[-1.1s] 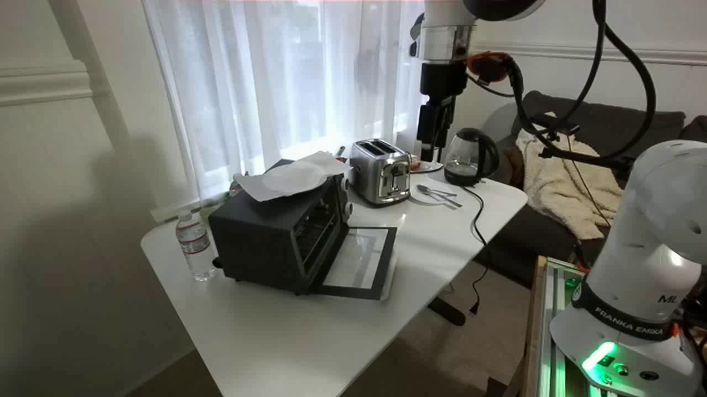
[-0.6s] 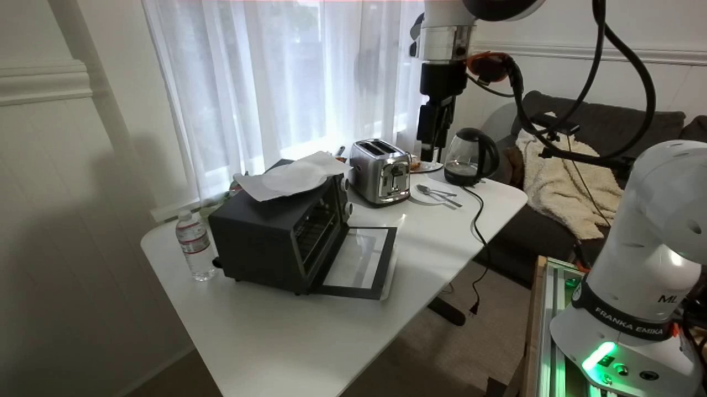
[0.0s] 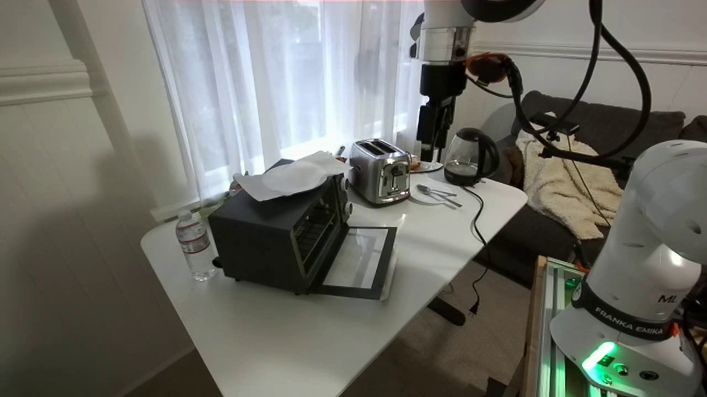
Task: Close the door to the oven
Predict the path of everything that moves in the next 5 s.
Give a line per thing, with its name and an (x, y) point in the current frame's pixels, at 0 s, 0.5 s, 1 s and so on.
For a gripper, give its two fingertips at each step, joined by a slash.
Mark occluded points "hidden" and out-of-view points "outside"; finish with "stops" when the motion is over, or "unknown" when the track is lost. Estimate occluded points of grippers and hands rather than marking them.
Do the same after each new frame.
glass toaster oven door: (360, 262) (360, 262) (360, 262) (360, 262) (360, 262) (360, 262) (360, 262) (360, 262) (359, 256) (353, 245) (341, 237)
gripper: (440, 147)/(427, 160) (436, 163)/(424, 168) (428, 184)/(416, 182) (420, 205)/(402, 201) (419, 221)/(399, 215) (409, 227)/(390, 216) (398, 232)/(379, 219) (390, 232)/(372, 218) (387, 226)/(370, 209) (378, 211)/(363, 190) (371, 201)/(358, 179)

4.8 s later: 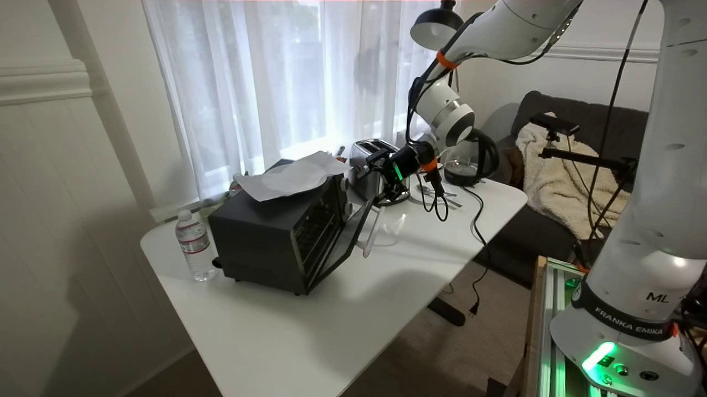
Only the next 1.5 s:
glass toaster oven door: (347, 239) (333, 233) (329, 232) (324, 231)
gripper: (374, 204)/(360, 182) (362, 195)/(350, 173) (352, 192)/(341, 170) (376, 198)/(358, 180)

